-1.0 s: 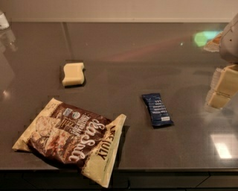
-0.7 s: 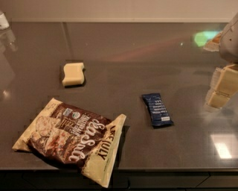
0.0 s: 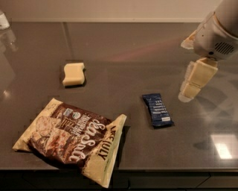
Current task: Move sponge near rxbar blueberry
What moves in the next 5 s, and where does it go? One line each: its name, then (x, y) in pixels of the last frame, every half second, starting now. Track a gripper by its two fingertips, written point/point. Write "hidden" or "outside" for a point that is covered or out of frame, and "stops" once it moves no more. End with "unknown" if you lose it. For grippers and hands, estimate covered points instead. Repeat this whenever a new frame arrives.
yellow sponge: (74, 75) (74, 75) (74, 75) (74, 75) (74, 75) (74, 75) (74, 75) (74, 75) (72, 77) (76, 73) (80, 68)
robot gripper: (183, 99)/(183, 45) (159, 89)/(162, 43) (136, 81)/(142, 41) (117, 79)/(125, 41) (99, 78)/(110, 43) (86, 81)/(97, 47) (75, 85)/(87, 52) (71, 86)/(82, 58) (68, 85)/(75, 67) (73, 81)/(79, 63) (77, 76)/(82, 59)

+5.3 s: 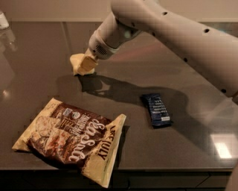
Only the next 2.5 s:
yellow sponge: (83, 65) (99, 65) (118, 70) (138, 76) (151, 79) (156, 81)
robot gripper: (80, 73)/(85, 56) (98, 73)/(101, 56) (118, 78)/(120, 61) (137, 84)/(139, 66) (150, 87)/(151, 69) (155, 90)/(156, 72)

